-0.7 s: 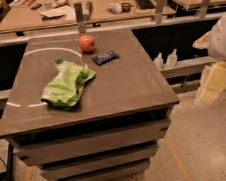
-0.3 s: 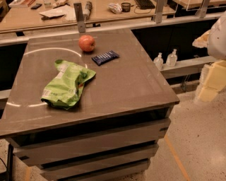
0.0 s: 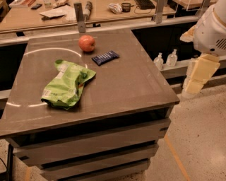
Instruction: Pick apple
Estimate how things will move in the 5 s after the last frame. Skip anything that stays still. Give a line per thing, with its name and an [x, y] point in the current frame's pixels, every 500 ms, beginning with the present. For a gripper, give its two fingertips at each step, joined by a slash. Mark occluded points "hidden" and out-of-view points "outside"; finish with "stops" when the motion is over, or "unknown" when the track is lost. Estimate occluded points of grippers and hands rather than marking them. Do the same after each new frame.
robot gripper: [188, 96]/[186, 86] [158, 79]/[157, 71] [135, 69]/[134, 61] [116, 64]/[116, 56] [109, 63]/[110, 55] [106, 59]/[108, 51] [100, 53]/[102, 46] [93, 49]/[96, 42] [86, 49]/[89, 41] [81, 52]/[85, 41] [82, 51]/[85, 41]

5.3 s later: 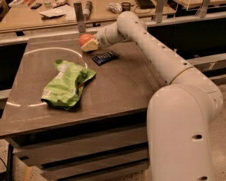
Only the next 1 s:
red apple: [88, 42] [87, 39] [86, 35]
robot gripper: [83, 49]/[86, 41] [83, 46]/[85, 38] [82, 42]/[85, 35]

